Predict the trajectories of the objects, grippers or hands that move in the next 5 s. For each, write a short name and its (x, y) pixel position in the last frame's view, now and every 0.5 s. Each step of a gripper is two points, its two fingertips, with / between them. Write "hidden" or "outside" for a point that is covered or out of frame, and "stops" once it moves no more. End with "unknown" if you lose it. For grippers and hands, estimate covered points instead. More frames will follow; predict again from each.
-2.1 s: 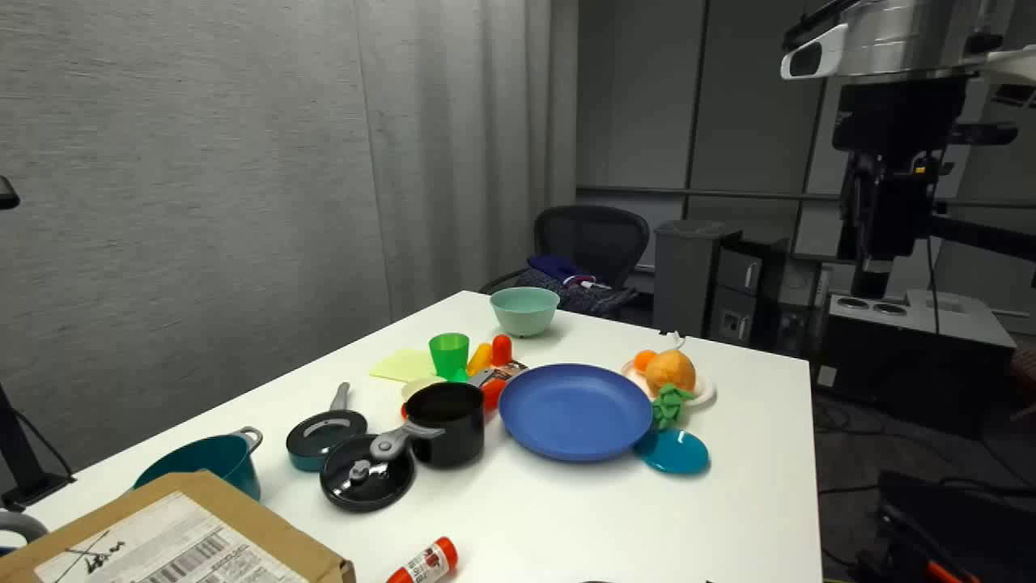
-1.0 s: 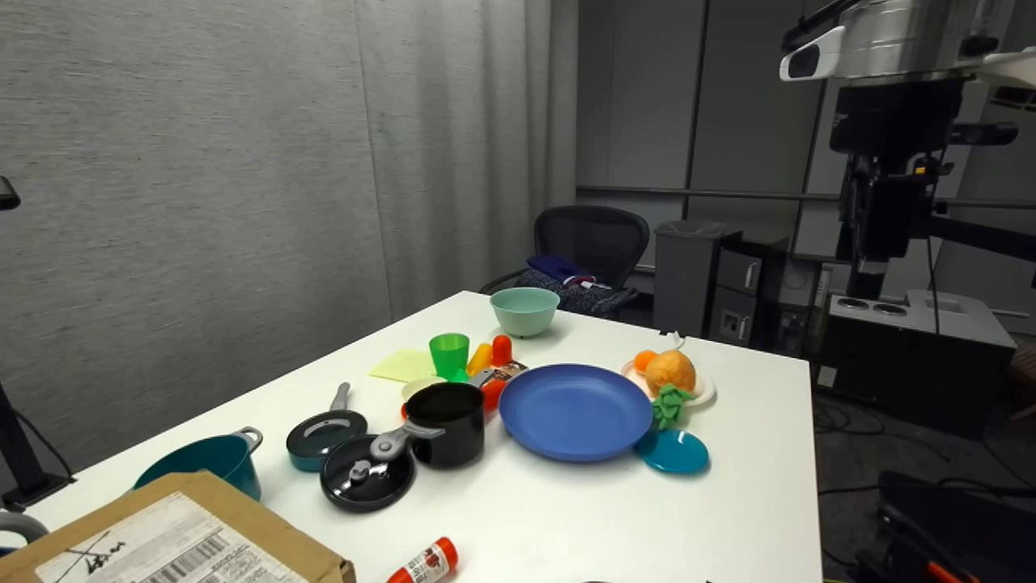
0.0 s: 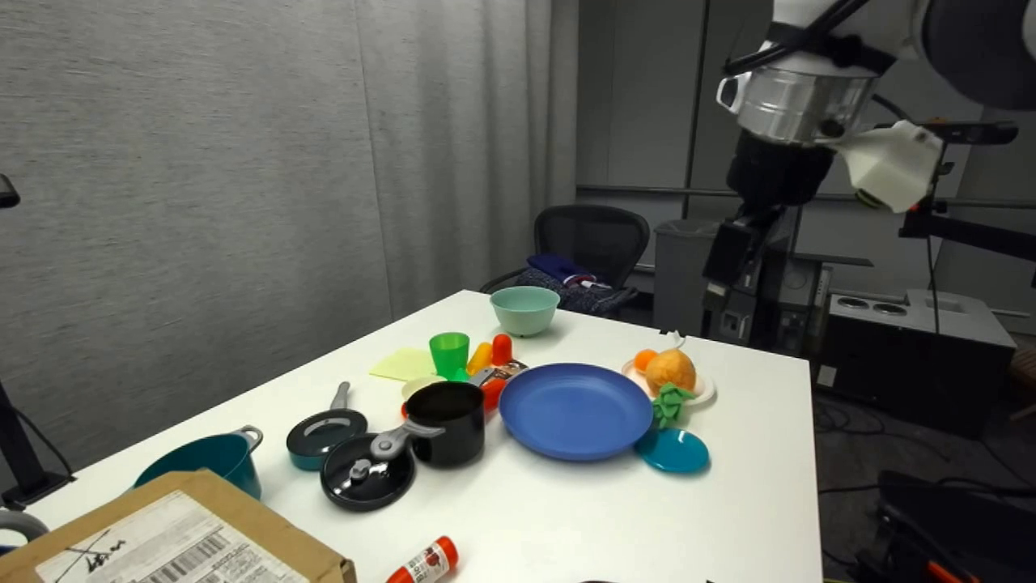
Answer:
plush pineapple: (670, 384) (670, 384) (670, 384) (670, 384) (670, 384) (670, 384) (670, 384) (670, 384) (670, 384) (667, 383) (649, 377)
gripper: (743, 269)/(715, 304) (737, 277)/(705, 310) (771, 294)/(722, 313) (763, 296)/(715, 315) (745, 280)/(696, 295) (732, 318)/(684, 326) (697, 344)/(650, 349) (697, 343)/(651, 348) (695, 343)/(648, 347) (690, 374)/(650, 376) (657, 371)/(644, 371)

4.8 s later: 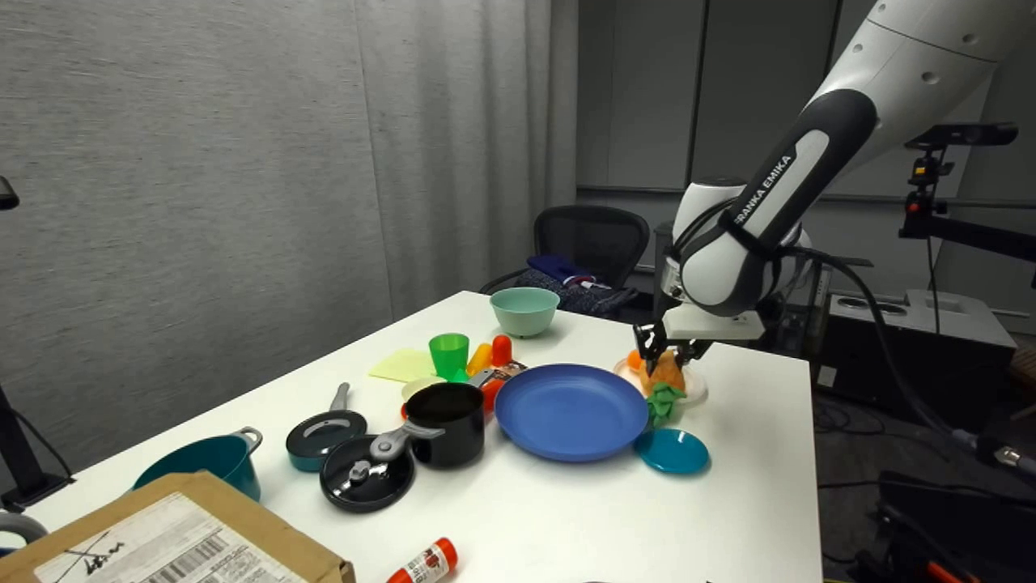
plush pineapple: (662, 382) (630, 369) (611, 384) (592, 401) stops
gripper: (675, 374)/(651, 374) (634, 358)/(627, 358) (622, 354)/(616, 354) (598, 384)/(590, 384) (621, 379)/(590, 384) (642, 320)/(601, 318) (700, 332)/(659, 340) (671, 348)/(631, 351) (674, 348)/(635, 349) (659, 355)/(619, 352) (639, 371)/(619, 369)

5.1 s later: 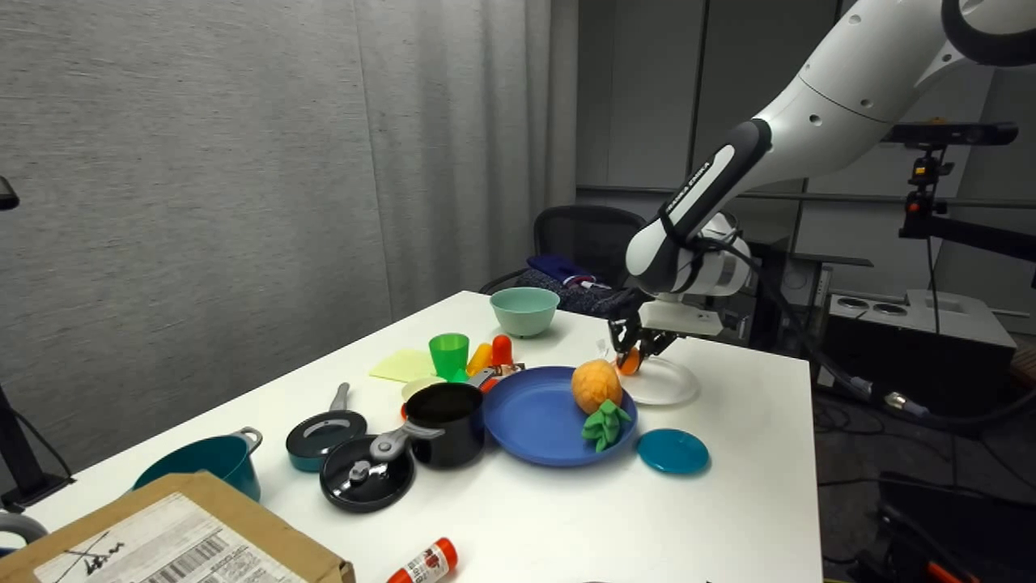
plush pineapple: (599, 400) (599, 400) (574, 410) (551, 418) (579, 404) (576, 442) (574, 440) (571, 439) (571, 439) (566, 432) (561, 417)
small toy orange: (628, 361) (614, 355) (588, 366) (565, 378) (606, 386) (612, 400) stops
gripper: (636, 368)/(621, 367) (619, 362)/(611, 362) (575, 385)/(568, 385) (568, 385)/(560, 387) (613, 387)/(607, 391) (619, 398)/(597, 413) (626, 357)/(591, 377) (645, 369)/(610, 387) (637, 410)/(612, 416) (599, 440)/(594, 441) (570, 392)/(570, 392)

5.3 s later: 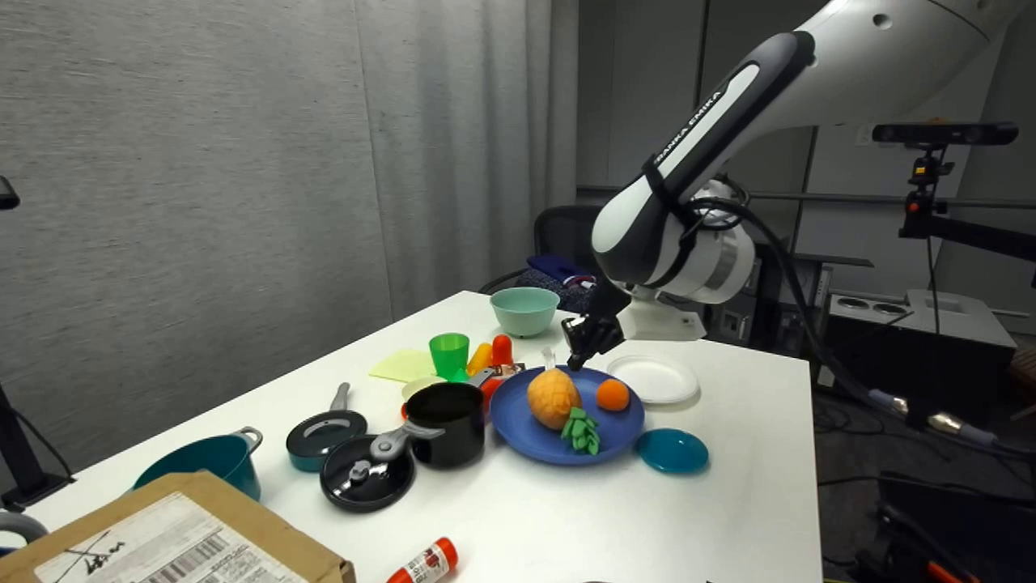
gripper: (573, 369)/(573, 369) (615, 380)/(614, 380) (668, 380)/(667, 380) (678, 380)/(671, 382) (678, 380)/(671, 382) (659, 379)/(637, 380) (620, 455)/(598, 460) (622, 481)/(607, 496) (615, 492)/(599, 511) (615, 562)/outside (618, 581)/outside

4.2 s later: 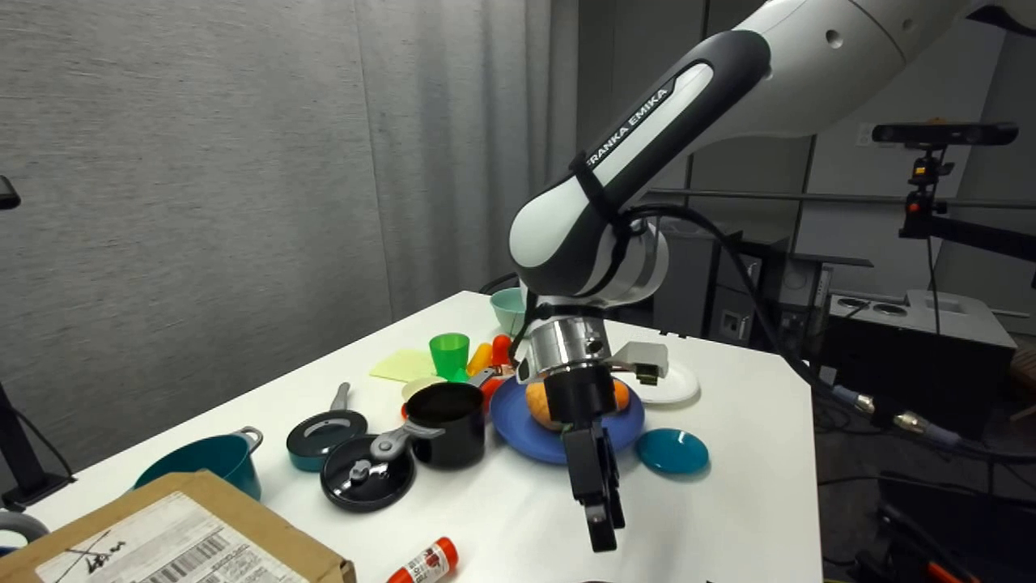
gripper: (618, 527)/(609, 548) (612, 574)/outside outside outside outside outside outside outside outside (637, 581)/outside outside

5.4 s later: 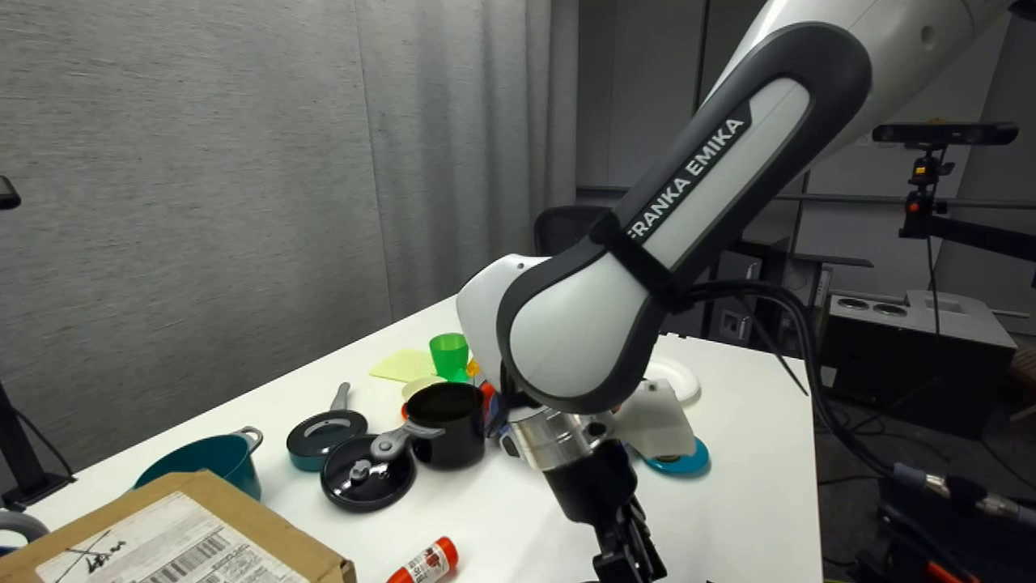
plush watermelon slice: hidden hidden hidden hidden hidden (547, 497) (545, 433) (548, 370) (560, 372) (571, 374) (562, 374)
gripper: (658, 578)/outside outside outside outside outside (588, 562)/(590, 568) (560, 408)/(560, 410) (558, 350)/(555, 352) (569, 363)/(566, 363) (589, 374)/(584, 373) (612, 388)/(580, 383)

